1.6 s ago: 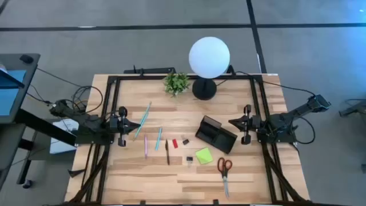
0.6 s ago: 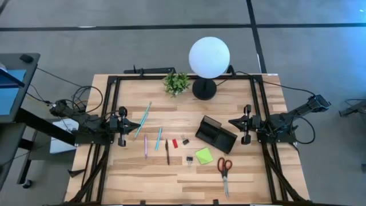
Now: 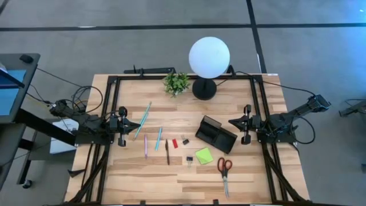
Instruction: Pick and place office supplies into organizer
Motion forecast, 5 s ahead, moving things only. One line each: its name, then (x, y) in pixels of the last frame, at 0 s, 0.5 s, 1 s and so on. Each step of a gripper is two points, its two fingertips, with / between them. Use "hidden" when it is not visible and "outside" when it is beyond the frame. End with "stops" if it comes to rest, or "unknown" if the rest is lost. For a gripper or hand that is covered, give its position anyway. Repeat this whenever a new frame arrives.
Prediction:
robot's left gripper: (141, 126)/(141, 126) (141, 126)/(141, 126) (141, 125)/(141, 125) (141, 125)/(141, 125) (142, 121)/(142, 124) (138, 107)/(139, 112) (148, 109)/(151, 113) (149, 118)/(152, 121) (145, 118)/(149, 120) (140, 118)/(144, 121) (139, 117)/(143, 118)

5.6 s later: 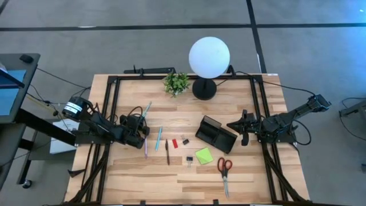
teal pen: (144, 115) (153, 121) (174, 121) (189, 120) (196, 118) hidden hidden hidden hidden hidden hidden
robot's left gripper: (141, 117)/(142, 118) (155, 121)/(156, 122) (174, 121)/(175, 121) (184, 120)/(184, 121) (189, 114)/(189, 115) (197, 117)/(197, 117) (202, 119)/(202, 119) (206, 111)/(206, 111) (205, 111)/(204, 111) (210, 115)/(209, 116) (212, 116)/(209, 118)
robot's right gripper: (226, 125)/(226, 125) (226, 125)/(226, 125) (226, 125)/(226, 125) (226, 125)/(226, 125) (227, 130)/(227, 130) stops

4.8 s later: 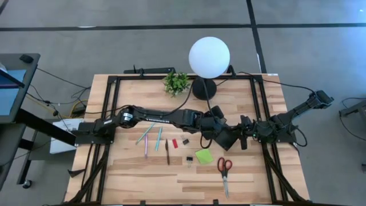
robot's left gripper: (211, 116)/(210, 118) (218, 112)/(214, 115) (202, 88)/(201, 91) (173, 68)/(173, 68) (153, 88)/(153, 88) (143, 113)/(143, 113) (142, 122)/(143, 122) (147, 138)/(150, 140) (145, 141)/(147, 143) (152, 133)/(153, 134) (153, 131)/(154, 133)
robot's right gripper: (225, 132)/(225, 132) (225, 132)/(225, 132) (226, 132)/(226, 132) (225, 125)/(225, 125) (228, 121)/(228, 121) (228, 123)/(228, 123) (228, 123)/(228, 123) (228, 124)/(228, 124) (228, 124)/(228, 124) (228, 122)/(228, 122) (229, 121)/(229, 121)

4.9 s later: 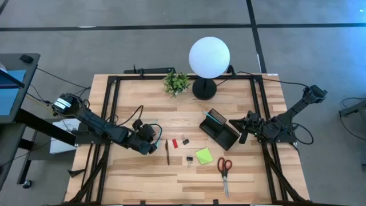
teal pen: (146, 132) (146, 132) (147, 132) (147, 132) (149, 131) (151, 131) (151, 131) (152, 132) (155, 135) (160, 136) (168, 131)
purple pen: hidden hidden (143, 141) (142, 140) hidden (147, 140) hidden hidden hidden hidden (166, 132)
robot's left gripper: (155, 132)/(156, 134) (145, 130)/(149, 134) (145, 133)/(149, 139) (144, 131)/(149, 136) (146, 131)/(148, 132) (152, 131)/(152, 131) (152, 130)/(155, 133) (153, 128)/(156, 131) (158, 133)/(160, 136) (159, 134)/(159, 135) (163, 130)/(163, 131)

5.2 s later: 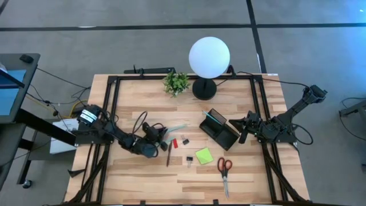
teal pen: (172, 129) (182, 126) (184, 125) stops
purple pen: (166, 132) (183, 125) (199, 120) hidden hidden hidden hidden hidden hidden hidden hidden
robot's left gripper: (167, 128)/(168, 128) (186, 121)/(186, 121) (206, 117)/(206, 118) (230, 116)/(230, 117) (233, 109)/(233, 110) (235, 113)/(235, 114) (232, 113)/(231, 114) (230, 112)/(229, 113) (223, 113)/(223, 114) (227, 112)/(227, 113) (230, 112)/(230, 114)
robot's right gripper: (229, 121)/(229, 121) (229, 121)/(229, 121) (231, 115)/(231, 115) (238, 106)/(238, 106) (241, 104)/(241, 104) (241, 105)/(241, 105) (239, 109)/(239, 109) stops

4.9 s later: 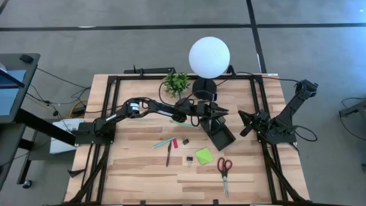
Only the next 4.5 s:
robot's left gripper: (229, 112)/(229, 113) (230, 113)/(230, 114) (228, 115)/(228, 116) (226, 117)/(225, 118) (226, 116)/(225, 118) (226, 116)/(225, 117) (225, 121)/(224, 123) (223, 126)/(222, 127) (222, 129)/(221, 130) (222, 130)/(221, 131)
robot's right gripper: (239, 111)/(239, 111) (239, 108)/(239, 108) (233, 115)/(233, 115) (231, 117)/(231, 117) (225, 120)/(225, 117) (218, 122)/(219, 113) (211, 121)/(212, 113) (211, 125)/(211, 117) (211, 125)/(211, 119) (211, 124)/(211, 120)

